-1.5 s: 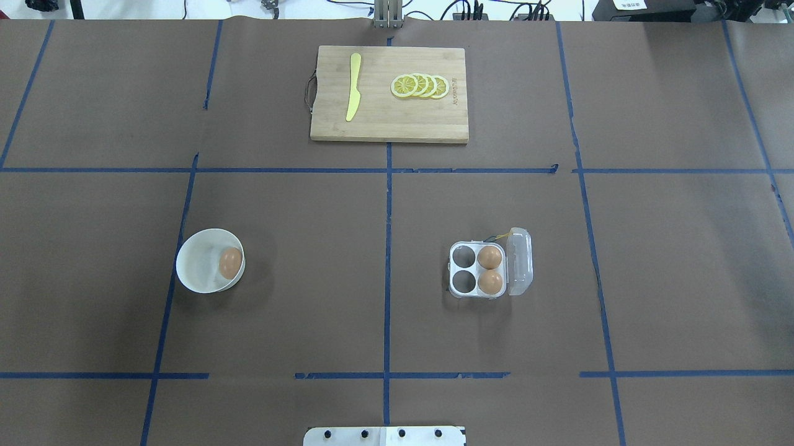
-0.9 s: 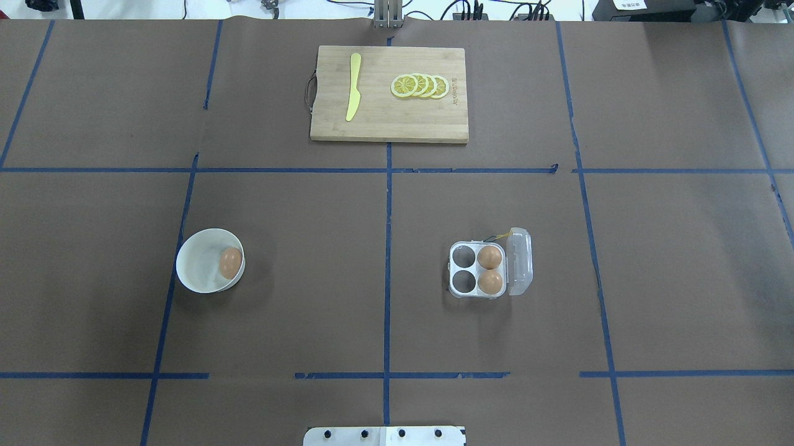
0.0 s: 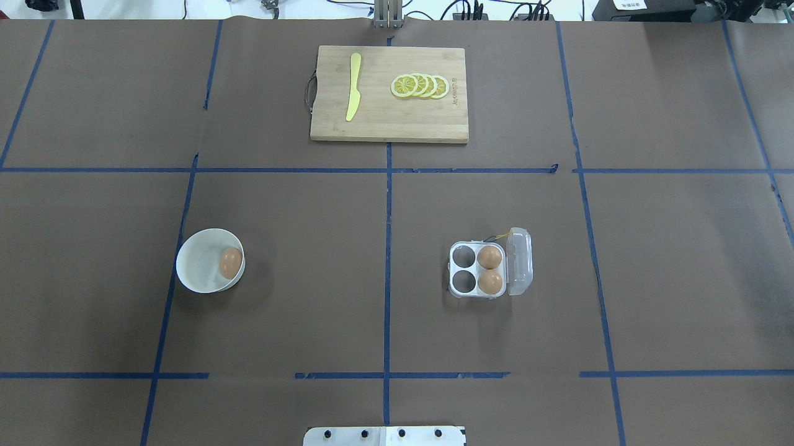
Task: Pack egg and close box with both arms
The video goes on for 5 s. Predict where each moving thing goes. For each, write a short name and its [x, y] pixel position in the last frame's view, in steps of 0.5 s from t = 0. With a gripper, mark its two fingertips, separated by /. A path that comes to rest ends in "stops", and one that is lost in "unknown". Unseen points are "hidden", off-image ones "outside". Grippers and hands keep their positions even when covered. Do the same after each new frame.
robot's left gripper: outside outside outside outside/[30, 205] [82, 217]/[118, 212] [166, 235]/[203, 226] [189, 254]/[226, 246] [196, 266]/[232, 258] [200, 267]/[234, 260] [203, 268]/[236, 261] [207, 273]/[239, 267]
robot's right gripper: outside outside outside outside [785, 189]/outside stops

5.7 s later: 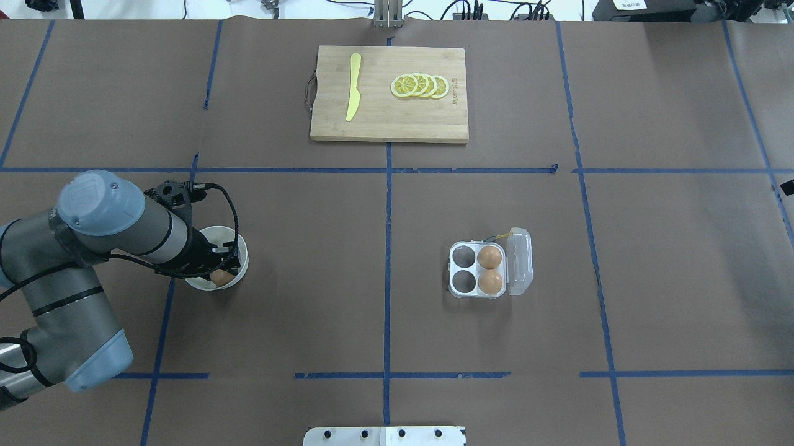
brown egg: [221, 274] [223, 265] [260, 247] [393, 260] [443, 266] [472, 269] [470, 267] [467, 262] [464, 256] [464, 255] hidden
robot's left gripper: [212, 275]/[234, 271] [207, 264]/[231, 259] [249, 247]/[274, 240] [381, 264]/[404, 253] [450, 274]/[473, 262] [459, 271]/[482, 261] [457, 269]/[479, 259] [453, 270]/[481, 258] [443, 271]/[488, 252] [384, 225]/[431, 209] [272, 161]/[318, 157]
robot's right gripper: [780, 193]/outside [779, 192]/outside [779, 191]/outside [778, 190]/outside [777, 191]/outside [777, 191]/outside [777, 192]/outside [777, 191]/outside [776, 191]/outside [711, 186]/[747, 180] [565, 219]/[607, 223]

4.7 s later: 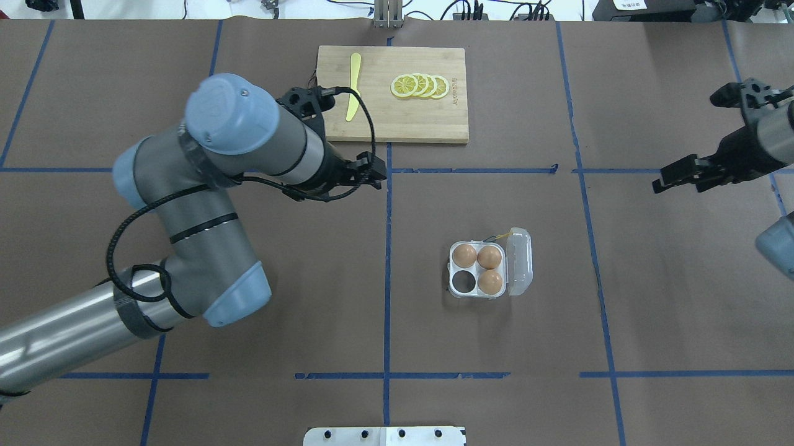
robot's left gripper: [328, 194]/[375, 184] [245, 142]/[291, 139] [214, 127]/[260, 127] [130, 125]/[175, 134] outside/[28, 143] outside outside outside outside outside outside
robot's right gripper: [648, 192]/[687, 191] [487, 247]/[530, 254] [388, 252]/[439, 262] [412, 203]/[464, 220] [564, 138]/[614, 156] [769, 146]/outside outside outside outside outside outside

